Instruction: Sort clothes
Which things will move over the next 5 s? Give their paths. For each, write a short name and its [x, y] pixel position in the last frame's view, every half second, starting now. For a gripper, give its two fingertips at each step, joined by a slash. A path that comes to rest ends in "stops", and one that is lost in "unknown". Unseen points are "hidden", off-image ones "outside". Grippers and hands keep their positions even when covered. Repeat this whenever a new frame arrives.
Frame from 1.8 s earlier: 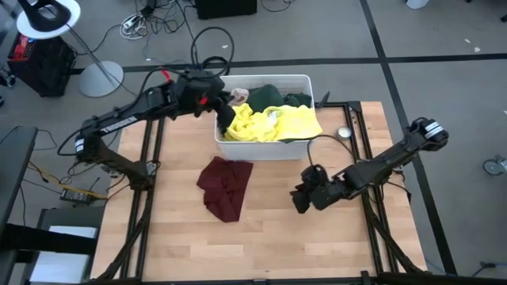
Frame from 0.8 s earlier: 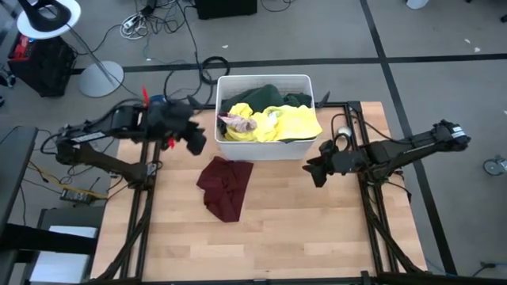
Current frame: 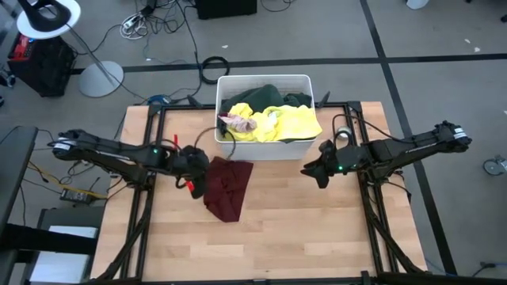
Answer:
maroon cloth: [226, 187] [226, 187] [227, 187] [236, 186] [242, 165] [250, 127] [253, 117] [253, 126] stops
pale pink sock: [239, 123] [239, 123] [239, 123] [239, 123] [239, 123] [239, 123] hidden hidden [234, 131] stops
robot's left gripper: [208, 170]/[211, 176] [214, 178]/[214, 186] [214, 182]/[214, 189] [225, 184]/[225, 184] [235, 154]/[235, 154] [243, 100]/[243, 100] [242, 91]/[242, 91] [249, 121]/[249, 121] [246, 125]/[247, 126] [245, 117]/[249, 123] [239, 114]/[242, 120]

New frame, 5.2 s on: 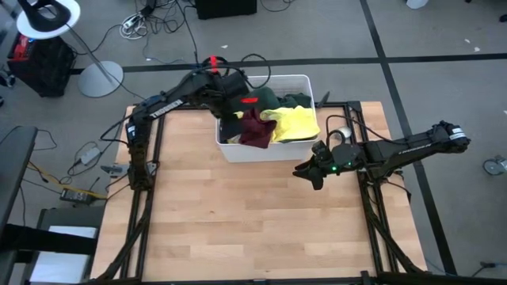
robot's left gripper: [230, 115]/[233, 121] [213, 109]/[214, 118] [206, 136]/[206, 145] [199, 158]/[198, 166] [205, 160]/[205, 166] [205, 158]/[205, 165] [205, 158]/[205, 165] [207, 160]/[207, 167] [206, 160]/[207, 167] [204, 159]/[205, 166] [198, 154]/[199, 161]
robot's right gripper: [293, 173]/[295, 168] [298, 171]/[299, 165] [303, 169]/[303, 162] [309, 172]/[308, 165] [308, 178]/[309, 171] [302, 174]/[303, 166] [303, 176]/[303, 169] [309, 168]/[310, 161] [322, 161]/[323, 153] [319, 166]/[320, 159] [319, 169]/[319, 161]

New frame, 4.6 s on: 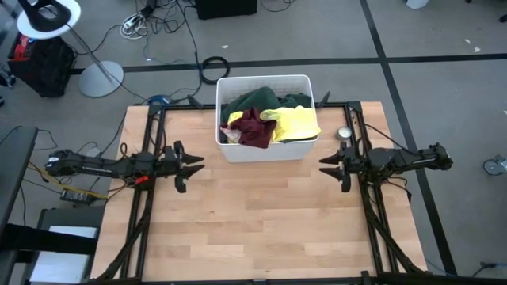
robot's right gripper: [319, 168]/[319, 161] [319, 166]/[320, 158] [316, 163]/[317, 155] [316, 165]/[317, 156] [316, 165]/[317, 157] [318, 151]/[321, 143] stops

